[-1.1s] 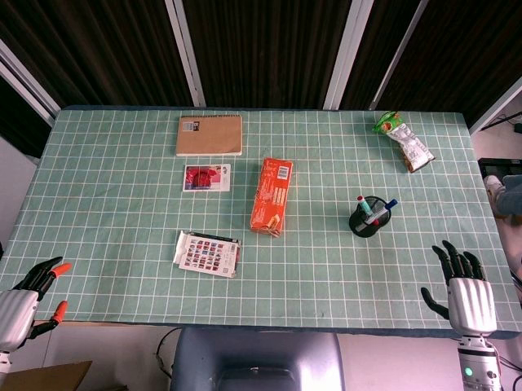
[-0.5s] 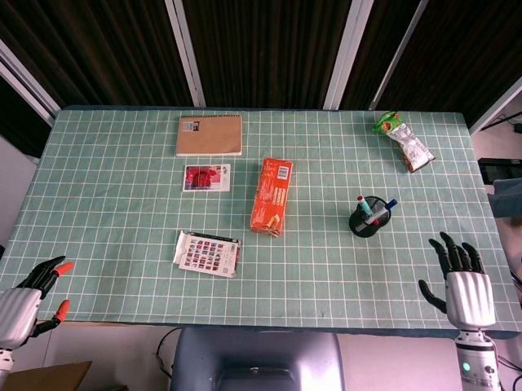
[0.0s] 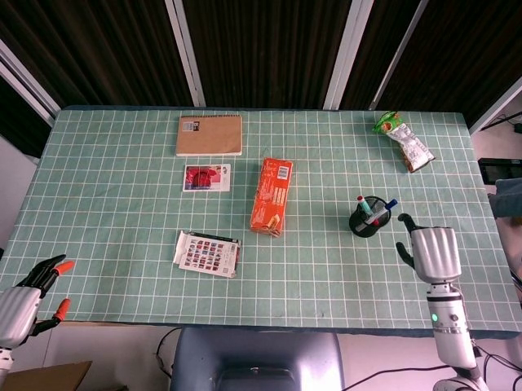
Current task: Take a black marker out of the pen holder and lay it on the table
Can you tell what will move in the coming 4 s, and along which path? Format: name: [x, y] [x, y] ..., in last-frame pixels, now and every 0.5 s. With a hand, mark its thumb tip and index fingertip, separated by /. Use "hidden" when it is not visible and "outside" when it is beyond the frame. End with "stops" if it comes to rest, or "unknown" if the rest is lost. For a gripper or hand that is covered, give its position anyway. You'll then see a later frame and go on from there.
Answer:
black-capped white marker: [369, 217] [369, 217] [369, 217] [369, 217] hidden hidden hidden [360, 245] [360, 246]
right robot hand: [398, 244]/[400, 218] [374, 228]/[376, 206] [365, 224]/[366, 206] [362, 218]/[362, 206] [362, 216]/[362, 206] [353, 232]/[352, 223] [355, 246]/[353, 240] [362, 254]/[356, 222] [388, 267]/[391, 215]

